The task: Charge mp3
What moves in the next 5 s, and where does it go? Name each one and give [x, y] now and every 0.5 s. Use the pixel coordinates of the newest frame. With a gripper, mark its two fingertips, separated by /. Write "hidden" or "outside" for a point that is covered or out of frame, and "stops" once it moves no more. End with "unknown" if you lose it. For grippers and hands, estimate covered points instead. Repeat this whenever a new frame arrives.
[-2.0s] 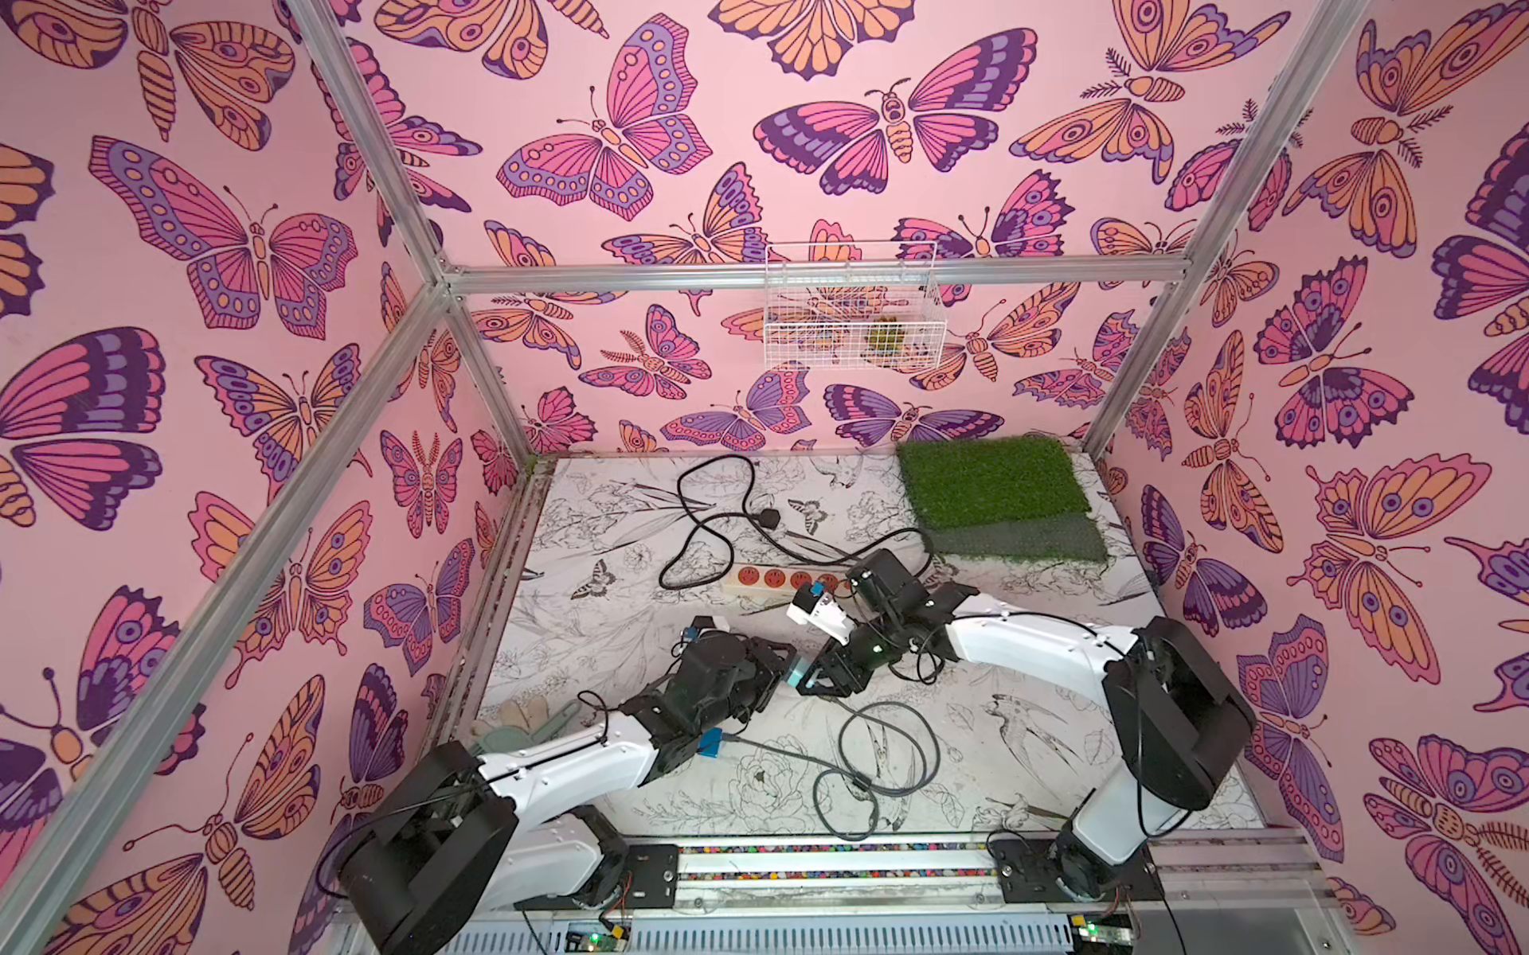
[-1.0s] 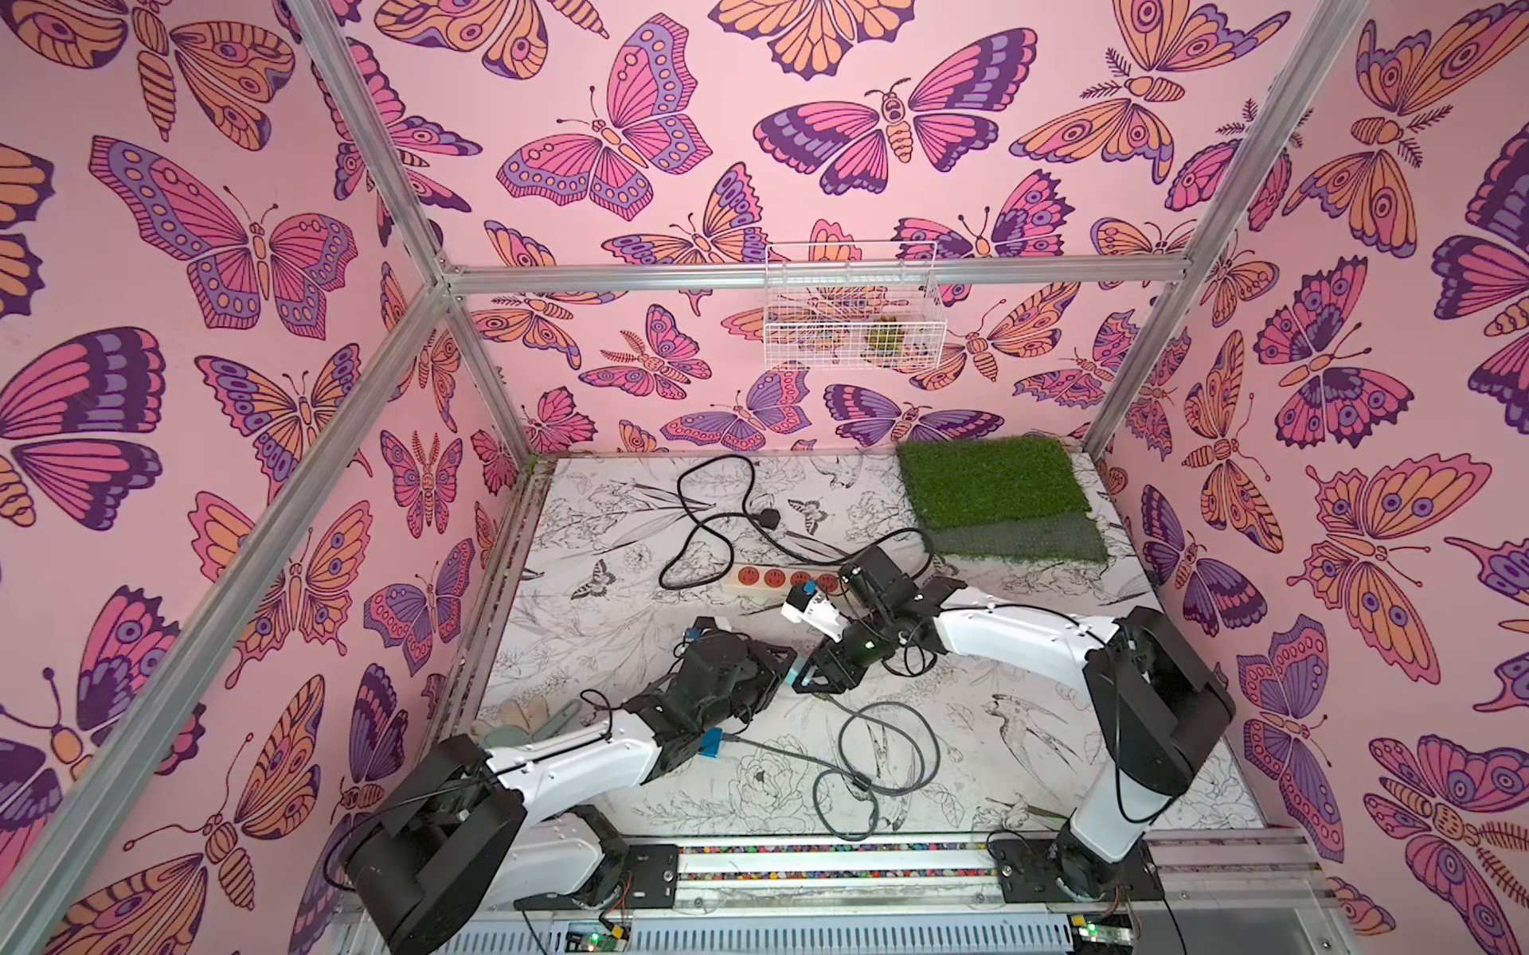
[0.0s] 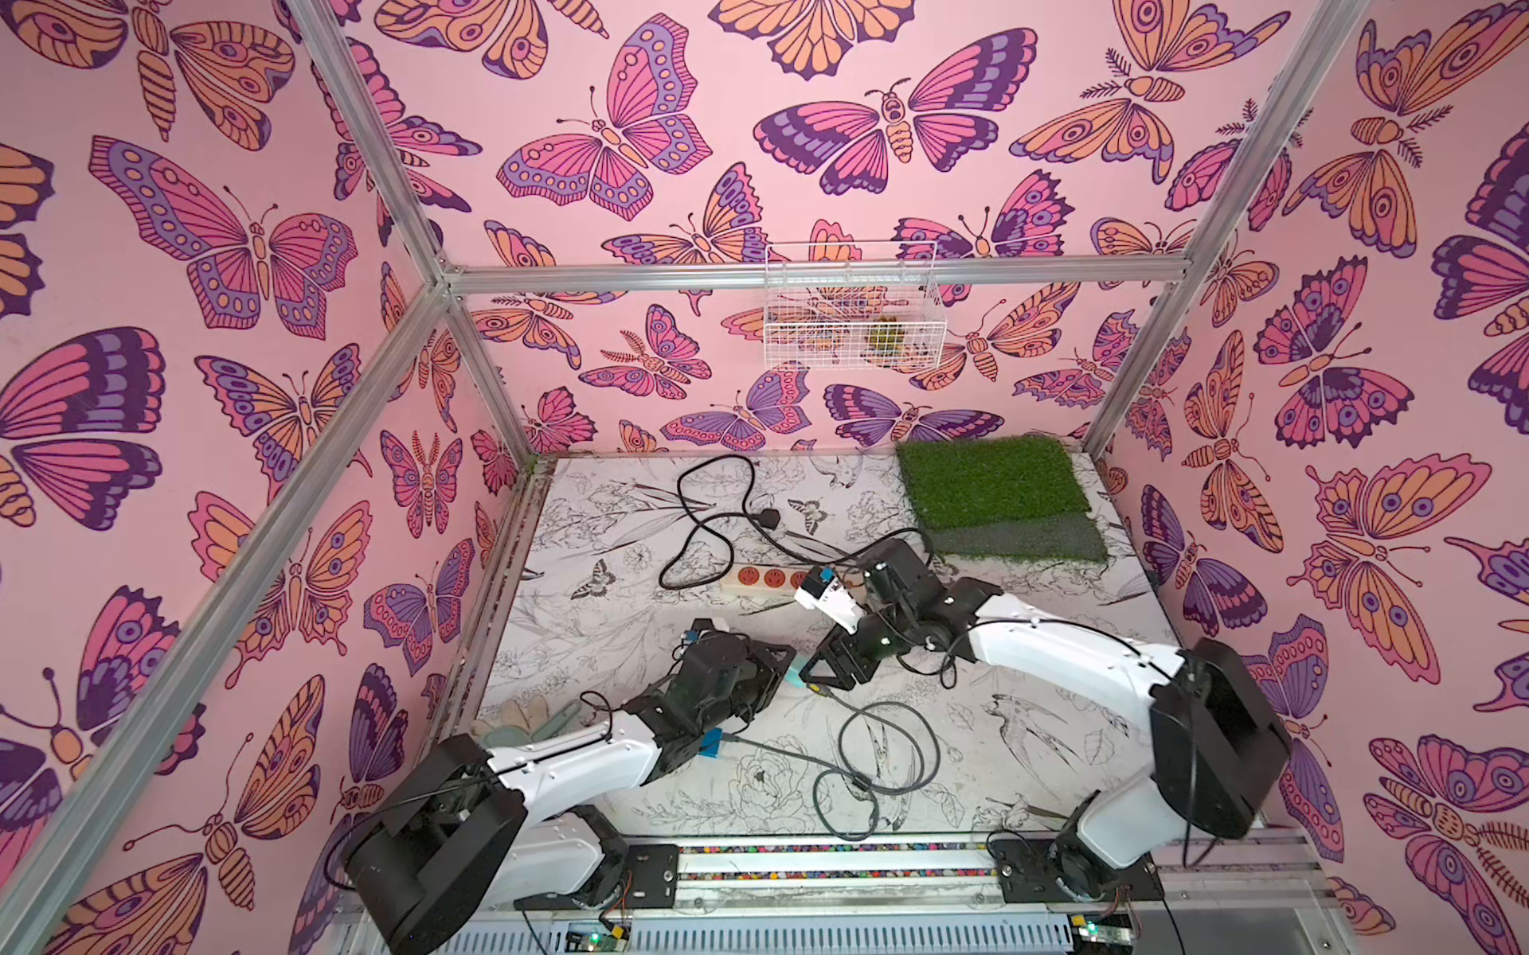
teal USB charger plug: [798, 673] [776, 676] [788, 655] [797, 641] stops
robot's left gripper: [787, 663]/[794, 651] [764, 668]/[768, 654] [785, 647]/[786, 634] [787, 638]/[786, 625] [787, 637]/[786, 624] stops
robot's right gripper: [802, 676]/[819, 653] [822, 694]/[849, 655] [778, 712]/[810, 678] [786, 689]/[821, 662] [790, 676]/[826, 654] [791, 653]/[820, 644] [798, 636]/[818, 639] [797, 626]/[810, 633] [797, 622]/[806, 630] stops

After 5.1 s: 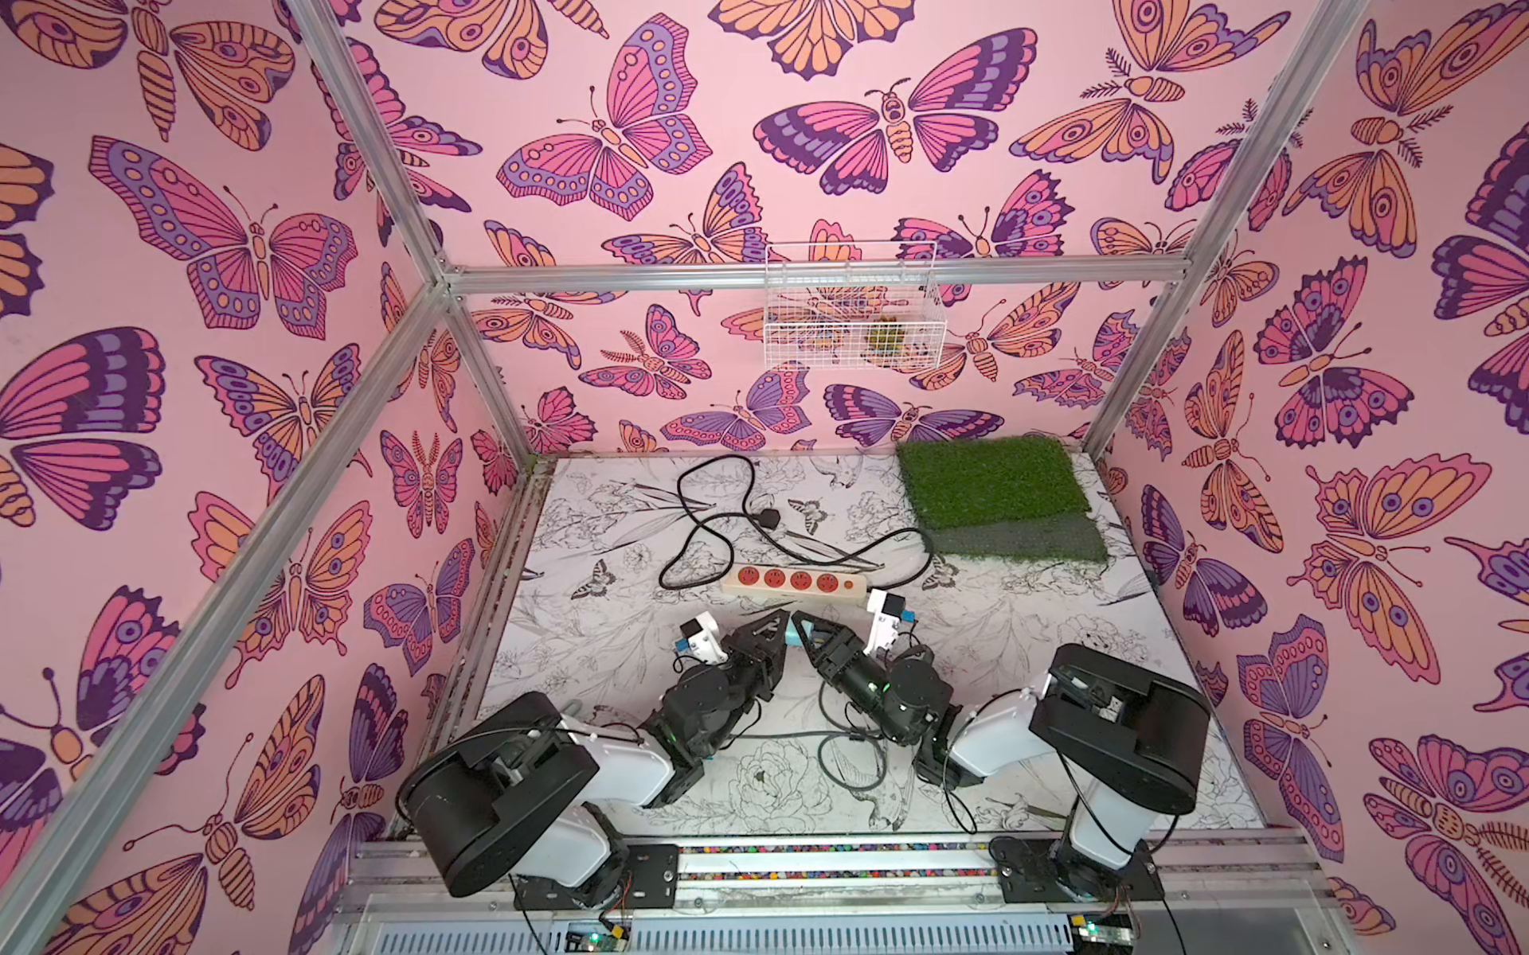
teal USB charger plug: [796, 630] [799, 629] [805, 627] [810, 625] [809, 621] [808, 618] [807, 616] [810, 611] [829, 592] [851, 568] hidden
grey USB cable: [843, 735] [844, 735] [845, 734] [846, 732] [846, 730] [846, 729] [846, 728] [846, 723] [843, 704] [872, 678] [884, 661]
robot's left gripper: [789, 625]/[788, 614] [789, 624]/[788, 613] [797, 620]/[796, 610] [800, 621]/[799, 610] [801, 620]/[800, 610] [801, 619]/[800, 609] [799, 615]/[797, 605] [801, 614]/[798, 601] [810, 629]/[806, 604] [765, 609]/[771, 580] [728, 662]/[749, 632]
robot's right gripper: [794, 616]/[800, 625] [794, 616]/[800, 625] [796, 623]/[812, 635] [796, 642]/[810, 652] [804, 630]/[813, 637] [808, 623]/[815, 629] [806, 616]/[811, 622] [808, 612]/[813, 617] [826, 595]/[834, 599] [844, 566]/[859, 569] [844, 579]/[860, 577]

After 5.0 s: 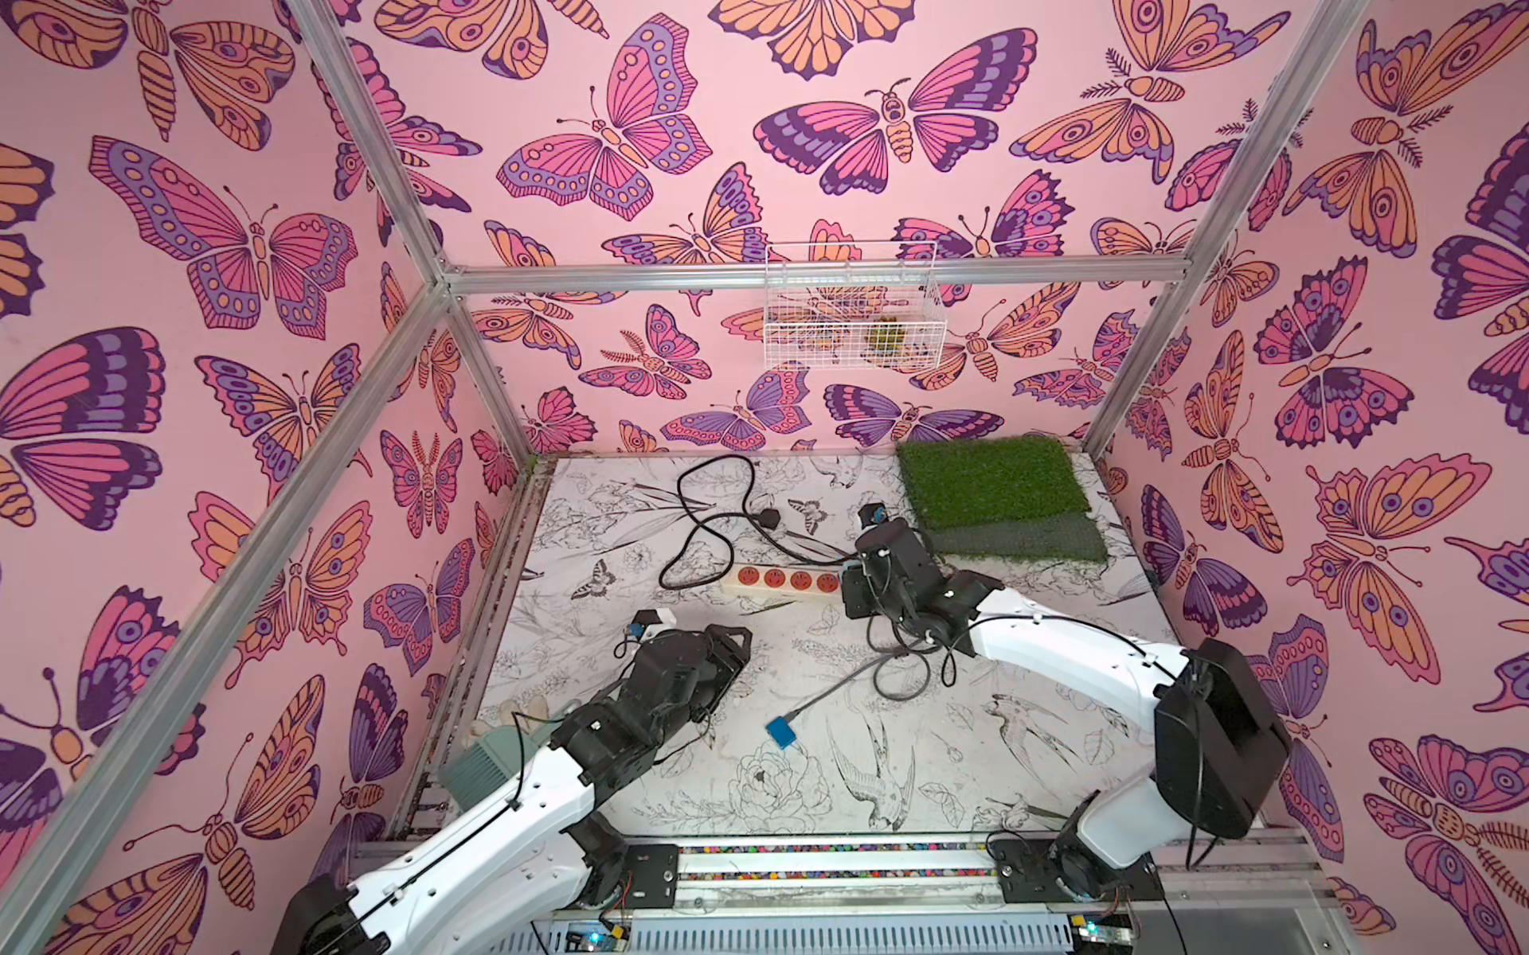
grey USB cable: [884, 661] [875, 648] [863, 634] [858, 623] [858, 613] stops
robot's left gripper: [728, 662]/[749, 632] [716, 672]/[738, 642] [707, 680]/[730, 651] stops
robot's right gripper: [844, 579]/[860, 577] [820, 583]/[832, 575] [811, 567]/[820, 555] [800, 570]/[807, 557] stops

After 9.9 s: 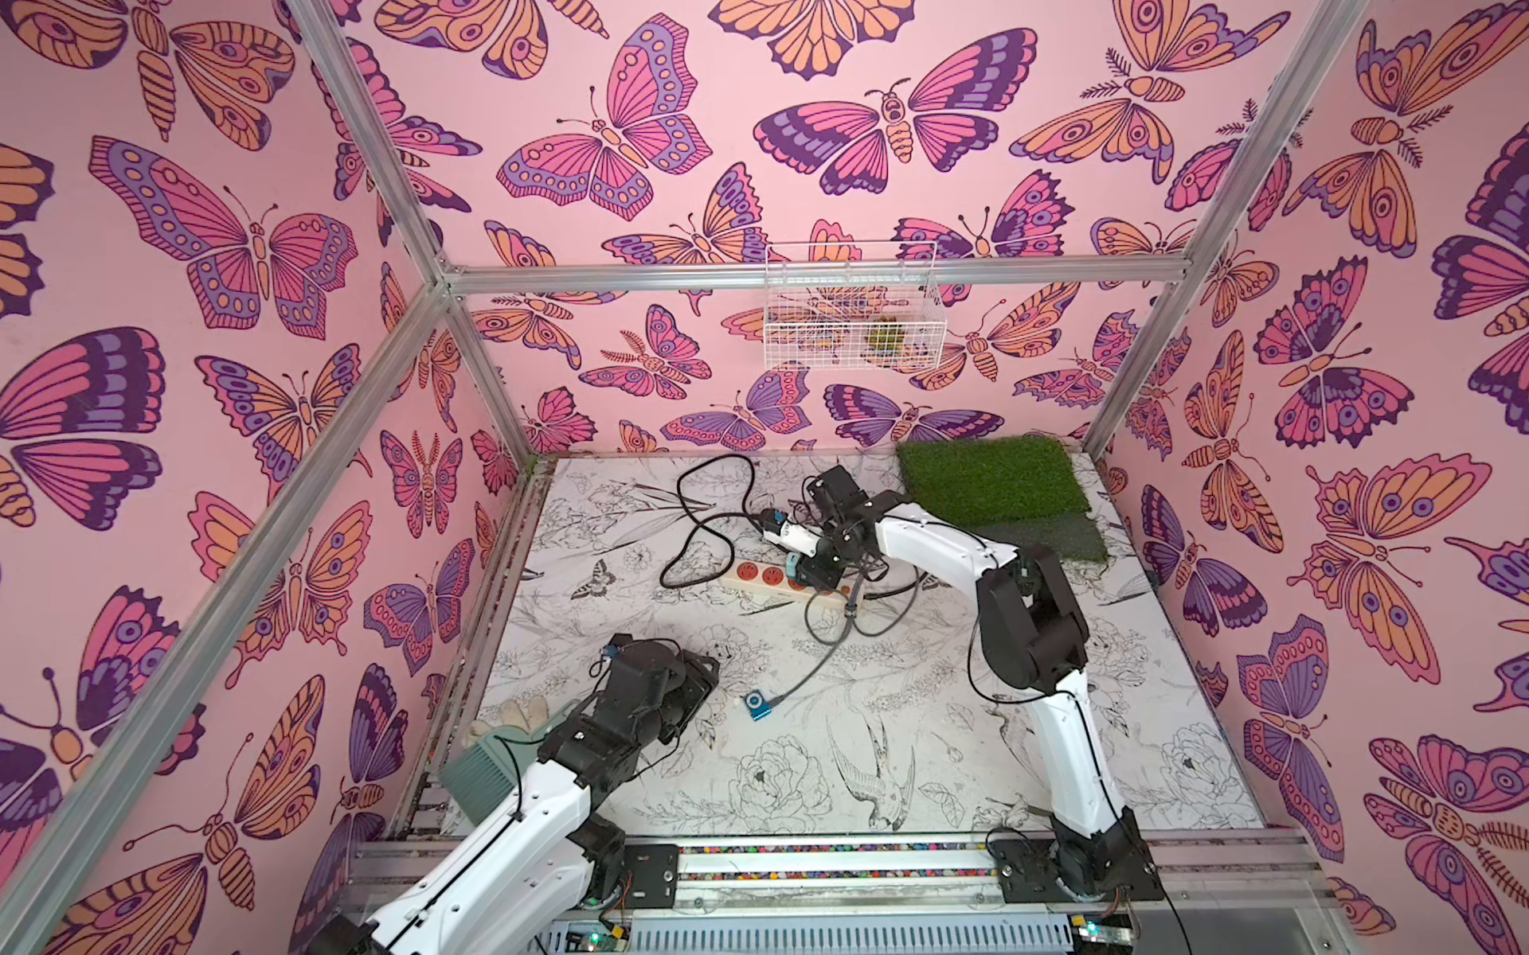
robot's left gripper: [696, 691]/[716, 662] [695, 691]/[716, 662] [695, 691]/[716, 662] [695, 690]/[716, 661] [683, 663]/[713, 626] [641, 617]/[689, 577] [588, 613]/[646, 586] [562, 612]/[619, 582] [565, 610]/[623, 589] [574, 597]/[632, 584] [591, 590]/[649, 584]
robot's right gripper: [798, 585]/[805, 571] [802, 597]/[816, 572] [805, 628]/[829, 584] [801, 627]/[826, 582] [803, 632]/[831, 575] [934, 574]/[999, 552] [997, 602]/[1062, 604] [1007, 580]/[1069, 588] stops

